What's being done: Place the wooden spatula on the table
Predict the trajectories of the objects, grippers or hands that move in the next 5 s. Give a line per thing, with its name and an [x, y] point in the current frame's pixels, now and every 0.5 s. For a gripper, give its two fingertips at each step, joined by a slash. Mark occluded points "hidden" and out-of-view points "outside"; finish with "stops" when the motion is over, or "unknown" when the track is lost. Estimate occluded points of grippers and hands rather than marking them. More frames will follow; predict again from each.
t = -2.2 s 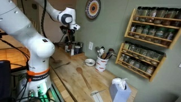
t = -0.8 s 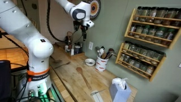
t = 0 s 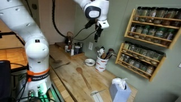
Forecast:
gripper: [96, 42]/[99, 37] [97, 42]/[99, 37] [99, 46]/[102, 42] [100, 51]/[105, 47] [103, 53]/[107, 49] [103, 53]/[107, 49] [102, 52]/[106, 48] [100, 51]/[104, 48] [102, 53]/[107, 50] [102, 55]/[108, 52] [104, 55]/[107, 54]

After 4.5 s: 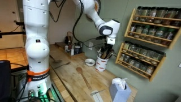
wooden spatula: [102, 60] [102, 59] [103, 59] [103, 56] [102, 52] [103, 47] [101, 43] [96, 41] [88, 43] [82, 48] [82, 53]
white slotted pasta spoon: [100, 57] [100, 57] [101, 57] [101, 58] [102, 59] [103, 59] [103, 59] [103, 59] [103, 59] [103, 59] hidden
gripper: [102, 55]/[108, 53] [104, 55]/[107, 54] [106, 54]/[106, 54] [106, 52]/[107, 51] [107, 47]/[107, 47] [106, 40]/[107, 40] [106, 36]/[106, 36] [101, 35]/[101, 34] [94, 38]/[94, 38] [88, 46]/[88, 45] [87, 53]/[87, 52]

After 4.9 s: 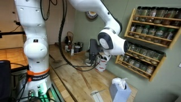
wooden spatula: [81, 53] [85, 58] [88, 62] [88, 62] [89, 62] [89, 64] [88, 65] [90, 67] [92, 69] [93, 71] [96, 75]
gripper: [87, 52]/[87, 52] [91, 59]/[91, 58] [94, 62]/[94, 62] [94, 62]/[94, 62] [93, 62]/[93, 61] [94, 64]/[94, 63] [95, 66]/[95, 65] [98, 67]/[98, 66] [99, 70]/[99, 67] [100, 73]/[100, 66] [102, 78]/[101, 70]

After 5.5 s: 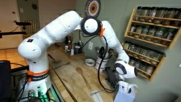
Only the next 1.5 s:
gripper: [105, 79]/[103, 71] [105, 78]/[101, 70] [101, 75]/[96, 67] [98, 67]/[93, 60]

